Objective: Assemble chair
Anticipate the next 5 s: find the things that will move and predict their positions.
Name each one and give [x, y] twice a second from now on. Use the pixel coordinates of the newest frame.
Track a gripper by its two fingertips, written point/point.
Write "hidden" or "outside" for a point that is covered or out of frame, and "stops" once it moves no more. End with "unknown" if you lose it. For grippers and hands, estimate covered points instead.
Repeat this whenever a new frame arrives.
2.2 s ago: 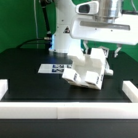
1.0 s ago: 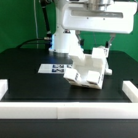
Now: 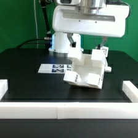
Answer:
white chair assembly: [87, 68] [86, 71] [86, 72] [86, 72] [86, 72] [86, 72] [86, 72] [86, 72] [86, 72] [86, 72] [88, 72]
gripper: [76, 49]/[97, 51] [74, 55]/[96, 58] [73, 58]/[97, 62] [75, 60]/[100, 64] [82, 52]/[106, 54] [88, 42]/[111, 42] [90, 41]/[112, 41] [102, 45]/[122, 46] [112, 52]/[132, 54] [110, 58]/[130, 60] [106, 61]/[126, 64]

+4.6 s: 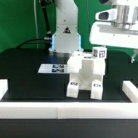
white chair assembly: [86, 72] [88, 72] [88, 72] [87, 72] [85, 72] [83, 72] [81, 73] [77, 74] [73, 75] [71, 75] [71, 75]
gripper: [109, 59]/[129, 61] [105, 61]/[125, 64] [104, 62]/[123, 64] [101, 63]/[121, 65] [98, 63]/[118, 65] [97, 62]/[117, 65] [96, 62]/[117, 65] [94, 64]/[115, 67] [87, 66]/[109, 69] [86, 67]/[107, 70] [86, 64]/[107, 67]

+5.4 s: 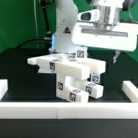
white cube nut with tags: [95, 78] [95, 78] [95, 78] [95, 78] [95, 78] [95, 78] [95, 78] [95, 77] [96, 75] [100, 64] [99, 48]
gripper: [90, 61]/[110, 63] [87, 61]/[108, 63] [87, 61]/[108, 63] [85, 64]/[105, 65] [85, 69]/[105, 71] [85, 73]/[104, 75] [84, 76]/[103, 79] [89, 77]/[99, 78] [90, 77]/[98, 78] [96, 67]/[104, 68] [95, 48]/[104, 47]

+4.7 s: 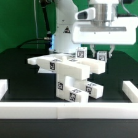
white cube nut with tags: [102, 57] [98, 43] [89, 38] [84, 34] [70, 38] [65, 40] [62, 45] [62, 48] [63, 51] [65, 53] [65, 55]
gripper: [98, 59]/[107, 60] [94, 44]/[103, 43] [87, 42]/[96, 41] [79, 35]/[89, 34] [66, 39]/[77, 39] [61, 40]/[72, 40] [55, 47]/[66, 47] [55, 48]/[66, 48] [57, 49]/[68, 50] [59, 53]/[70, 54] [59, 55]/[70, 56]

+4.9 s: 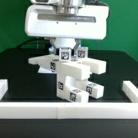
gripper: [59, 55]/[70, 55] [59, 55]/[70, 56] [59, 55]/[70, 56] [59, 55]/[70, 56] [60, 55]/[70, 56] [61, 55]/[70, 56] [63, 55]/[69, 57] [61, 54]/[75, 58] [58, 54]/[80, 57] [55, 54]/[80, 56] [54, 55]/[78, 56]

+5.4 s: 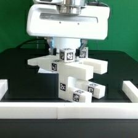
gripper: [55, 55]/[77, 56] [61, 55]/[71, 56] [61, 55]/[71, 56] [62, 55]/[70, 57] [64, 55]/[69, 57] [66, 55]/[69, 57] [65, 54]/[78, 58] [60, 55]/[81, 57] [56, 55]/[81, 57] [53, 55]/[78, 56] [60, 56]/[71, 56]

